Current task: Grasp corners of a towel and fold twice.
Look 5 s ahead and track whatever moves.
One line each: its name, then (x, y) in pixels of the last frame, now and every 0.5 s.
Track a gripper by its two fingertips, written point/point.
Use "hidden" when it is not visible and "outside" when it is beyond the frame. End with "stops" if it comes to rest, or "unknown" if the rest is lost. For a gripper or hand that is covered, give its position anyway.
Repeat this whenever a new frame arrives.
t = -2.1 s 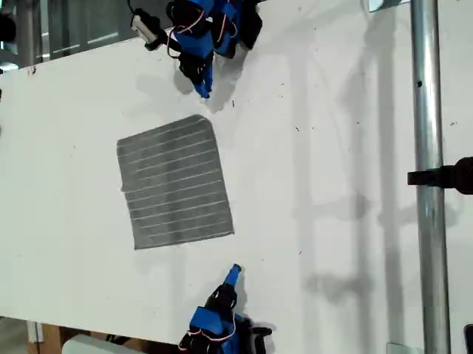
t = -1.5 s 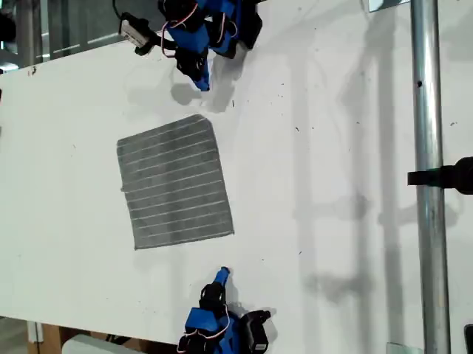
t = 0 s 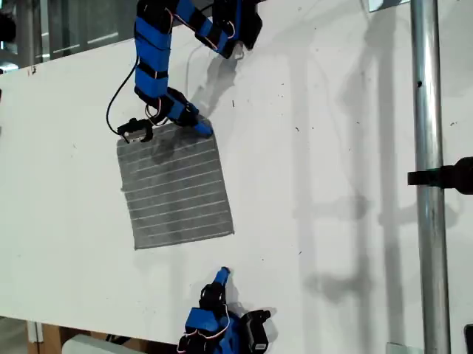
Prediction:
gray striped towel: (175, 184) (174, 182) (174, 181) (174, 181) (174, 181) (174, 181) (174, 181) (177, 180) (185, 178) (197, 172) (178, 173)
robot's left gripper: (227, 266)/(227, 266) (226, 266)/(226, 267) (219, 266)/(219, 266) (207, 230)/(205, 232) (215, 218)/(202, 234) (222, 214)/(212, 229) (218, 216)/(212, 226) (222, 216)/(221, 218) (231, 208)/(230, 208) (229, 211)/(229, 211) (166, 224)/(166, 224)
robot's right gripper: (197, 115)/(188, 98) (195, 119)/(193, 116) (196, 120)/(196, 119) (196, 120)/(196, 120) (197, 120)/(197, 120) (197, 120)/(197, 120) (197, 120)/(197, 120) (197, 120)/(197, 120) (204, 117)/(204, 117) (191, 113)/(191, 113) (142, 132)/(142, 131)

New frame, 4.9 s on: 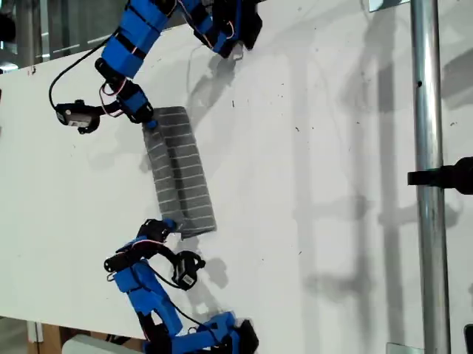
gray striped towel: (179, 172) (175, 175) (178, 175) (180, 174) (182, 171) (185, 169) (187, 166) (191, 142) (196, 137) (194, 149) (193, 150)
robot's left gripper: (176, 220)/(176, 220) (176, 223)/(176, 223) (197, 220)/(197, 221) (184, 237)/(179, 254) (198, 258)/(195, 268) (225, 264)/(224, 269) (229, 263)/(228, 269) (229, 263)/(228, 269) (232, 264)/(230, 269) (235, 265)/(233, 270) (238, 264)/(236, 270)
robot's right gripper: (151, 125)/(151, 125) (150, 128)/(150, 128) (175, 125)/(174, 124) (155, 111)/(152, 102) (154, 94)/(154, 77) (162, 113)/(158, 86) (169, 138)/(167, 133) (174, 100)/(174, 99) (176, 127)/(176, 126) (179, 140)/(177, 119) (145, 129)/(147, 119)

